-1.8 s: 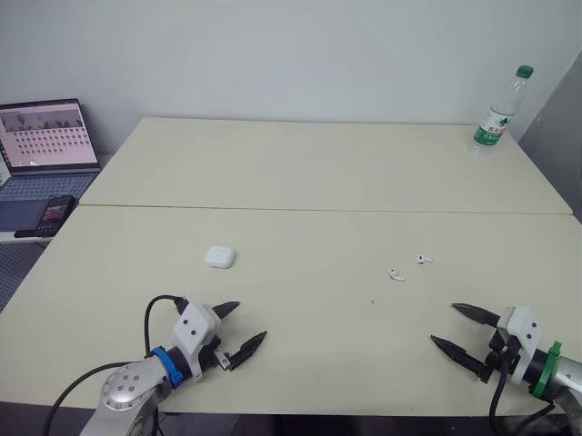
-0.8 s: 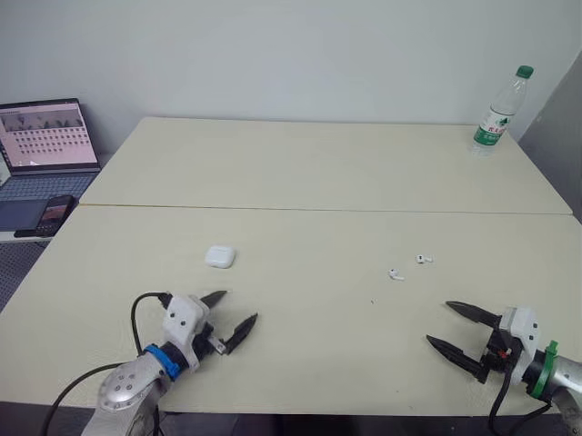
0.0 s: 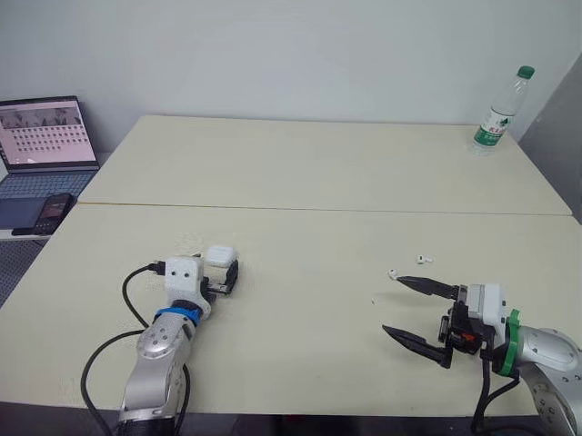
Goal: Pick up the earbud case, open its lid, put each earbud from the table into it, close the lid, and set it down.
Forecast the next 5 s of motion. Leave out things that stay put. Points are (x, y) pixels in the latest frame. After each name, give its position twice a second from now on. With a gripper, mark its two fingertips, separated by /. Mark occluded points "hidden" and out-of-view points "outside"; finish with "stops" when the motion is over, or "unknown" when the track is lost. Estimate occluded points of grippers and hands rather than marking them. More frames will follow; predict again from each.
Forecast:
white earbud case: (220, 257) (219, 255) (222, 252) (225, 249) (226, 248) (226, 248) (216, 243) (211, 241) stops
left gripper: (199, 254)/(236, 260) (204, 255)/(233, 258) (206, 247)/(234, 250) (209, 240)/(236, 242) (201, 239)/(232, 241) (209, 243)/(243, 245) (202, 245)/(227, 245) (194, 243)/(222, 241) (188, 240)/(221, 237) (187, 241)/(223, 242) (188, 240)/(225, 243)
right gripper: (396, 279)/(382, 325) (395, 281)/(380, 328) (396, 274)/(380, 319) (397, 267)/(380, 311) (397, 264)/(379, 307) stops

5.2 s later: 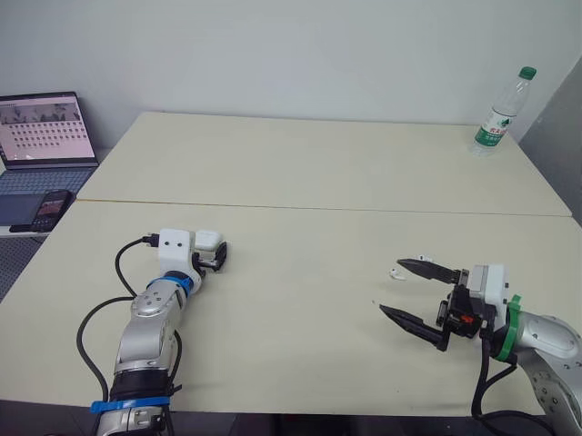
white earbud case: (206, 241) (207, 240) (248, 206) (336, 192) (362, 207) (366, 210) (379, 220) (364, 267) (355, 274) stops
left gripper: (189, 239)/(226, 242) (194, 238)/(222, 240) (238, 201)/(264, 209) (328, 180)/(350, 204) (358, 191)/(372, 223) (361, 193)/(376, 225) (346, 223)/(355, 264) (351, 251)/(352, 289) (353, 264)/(355, 301) (351, 270)/(355, 292) (349, 271)/(353, 290)
right gripper: (397, 261)/(379, 305) (397, 260)/(379, 303) (399, 235)/(376, 269) (389, 206)/(367, 219) (364, 205)/(355, 209) (367, 208)/(362, 211) (381, 220)/(376, 223) (371, 258)/(363, 273) (364, 264)/(355, 282) (362, 264)/(353, 286) (361, 257)/(351, 283)

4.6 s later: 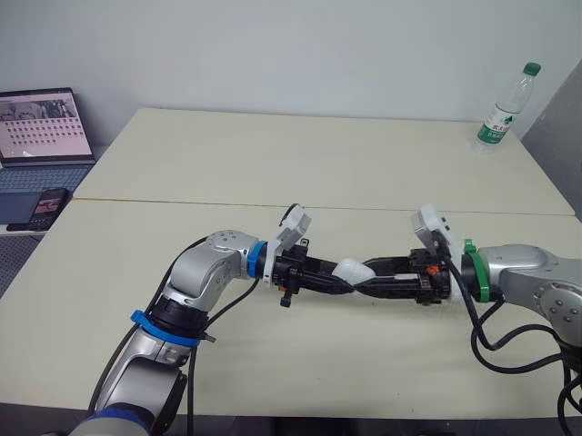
white earbud case: (354, 275) (350, 276) (343, 275) (322, 268) (311, 249) (305, 240) (305, 243) (308, 247) (309, 250) (312, 258) (312, 257)
white earbud: (396, 275) hidden hidden (396, 275) (396, 275) (395, 275) (415, 300) (441, 329) (455, 337) stops
left gripper: (351, 271)/(355, 290) (348, 271)/(352, 290) (342, 271)/(346, 288) (322, 268)/(326, 282) (309, 251)/(316, 264) (303, 242)/(312, 255) (304, 245)/(313, 258) (306, 249)/(315, 262) (307, 253)/(316, 265) (310, 261)/(320, 274) (309, 259)/(319, 272)
right gripper: (361, 264)/(353, 287) (362, 255)/(351, 281) (369, 248)/(355, 277) (402, 251)/(383, 278) (403, 259)/(384, 286) (395, 267)/(385, 283) (411, 295)/(408, 305) (441, 319)/(440, 339) (469, 318)/(467, 357) (465, 316)/(463, 351) (459, 321)/(458, 355)

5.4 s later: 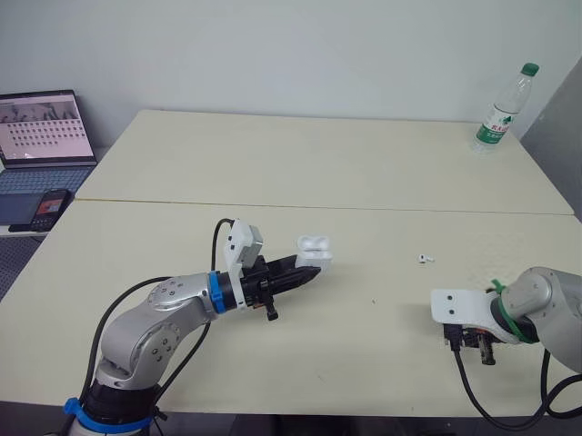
white earbud case: (314, 254) (305, 225) (328, 202) (347, 193) (350, 191) (351, 190) (350, 192) (342, 194) (319, 207) (314, 218) (312, 219)
white earbud: hidden (393, 251) (387, 202) (374, 174) (357, 182) (346, 187) (345, 189) (337, 194) (314, 204) (310, 215) (307, 217)
white earbud: (424, 260) hidden (424, 260) hidden hidden hidden hidden (424, 260) (424, 260) (424, 260) (428, 276)
left gripper: (311, 255)/(322, 269) (301, 227)/(313, 237) (325, 204)/(337, 212) (345, 196)/(357, 203) (347, 195)/(358, 203) (348, 195)/(360, 203) (347, 196)/(359, 204) (339, 197)/(351, 204) (315, 208)/(327, 218) (310, 219)/(321, 229) (308, 221)/(319, 231)
right gripper: (454, 332)/(453, 342) (408, 271)/(405, 281) (387, 198)/(380, 204) (376, 170)/(368, 173) (360, 175)/(354, 178) (351, 179)/(346, 181) (359, 181)/(349, 183) (395, 191)/(371, 197) (432, 248)/(412, 267) (424, 252)/(411, 266) (424, 273)/(421, 282)

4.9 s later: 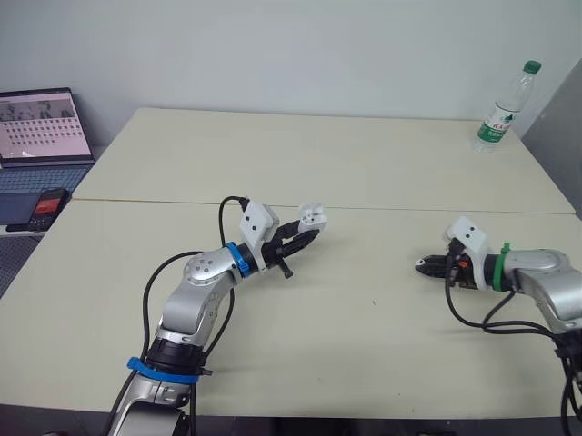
white earbud: (423, 263) (446, 320) (449, 326) (449, 326) (449, 326) hidden hidden hidden hidden hidden hidden
right gripper: (419, 260)/(415, 268) (438, 313)/(440, 327) (440, 315)/(446, 338) (445, 313)/(448, 340) (446, 312)/(448, 339) (443, 315)/(444, 335) (440, 317)/(440, 331) (443, 319)/(442, 330) (447, 320)/(445, 331) (445, 318)/(443, 328) (435, 302)/(433, 309)

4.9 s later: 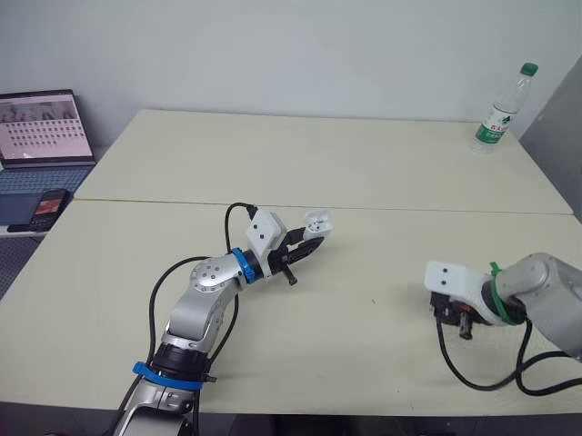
white earbud: hidden (457, 322) (457, 322) (458, 322) (462, 325) (460, 332) stops
right gripper: (436, 308)/(435, 315) (431, 276)/(426, 283) (448, 296)/(435, 305) (462, 313)/(444, 323) (459, 319)/(456, 327) (453, 328)/(458, 338) (449, 328)/(467, 344) (448, 309)/(460, 343) (454, 318)/(451, 350) (455, 320)/(453, 351) (456, 324)/(455, 347)

